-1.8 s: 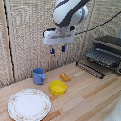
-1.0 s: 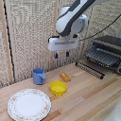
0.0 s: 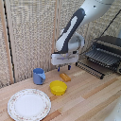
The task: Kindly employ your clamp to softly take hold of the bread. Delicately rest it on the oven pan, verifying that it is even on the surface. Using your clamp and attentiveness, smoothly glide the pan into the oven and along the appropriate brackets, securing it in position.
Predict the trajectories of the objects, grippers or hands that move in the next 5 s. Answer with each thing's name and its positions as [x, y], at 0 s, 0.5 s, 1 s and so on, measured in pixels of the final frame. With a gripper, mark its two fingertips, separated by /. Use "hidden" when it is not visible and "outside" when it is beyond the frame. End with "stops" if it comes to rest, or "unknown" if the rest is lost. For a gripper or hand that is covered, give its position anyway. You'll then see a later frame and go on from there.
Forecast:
small bread loaf: [65, 77] [65, 77] [65, 77] [66, 77] [66, 75] [67, 66] [72, 53] [81, 42] [90, 39] [98, 41] [100, 45]
gripper: [69, 69]/[60, 70] [72, 73]/[63, 75] [71, 75]/[62, 77] [69, 75]/[62, 77] [68, 75]/[63, 76] [70, 65]/[64, 65] [74, 52]/[68, 52] [85, 41]/[78, 41] [94, 38]/[87, 38] [103, 41]/[96, 40] [110, 44]/[103, 44]

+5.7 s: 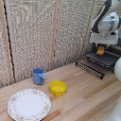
small bread loaf: [101, 50] [98, 55] stops
gripper: [107, 50]/[100, 49] [104, 50]/[98, 50] [106, 50]/[96, 49] [108, 41]/[97, 41] [112, 33]/[100, 33] [108, 32]/[96, 32] [107, 28]/[95, 29] [108, 25]/[96, 26] [108, 23]/[96, 26] [105, 26]/[94, 31] [100, 33]/[89, 39]

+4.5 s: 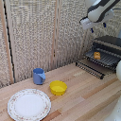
small bread loaf: [97, 55] [97, 55] [97, 55] [97, 55] [97, 55] [97, 55] [97, 55] hidden hidden hidden [100, 53]
ridged gray oven pan: [103, 57] [103, 57] [103, 57] [103, 57] [103, 57] [103, 57] [103, 57] [103, 57] [103, 57] [104, 56] [106, 55]
gripper: [105, 26]/[94, 31] [100, 33]/[89, 39] [96, 38]/[87, 45] [92, 42]/[85, 50] [89, 51]/[83, 59] [92, 53]/[87, 60] [96, 54]/[93, 62] [96, 56]/[93, 64] [95, 59]/[94, 62] [96, 58]/[95, 60] [97, 55]/[96, 57]

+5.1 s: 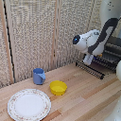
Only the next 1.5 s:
ridged gray oven pan: [106, 55] [108, 54] [110, 53] [111, 53]
gripper: [97, 55]/[96, 58] [99, 55]/[98, 57] [104, 55]/[103, 57] [104, 54]/[103, 57]

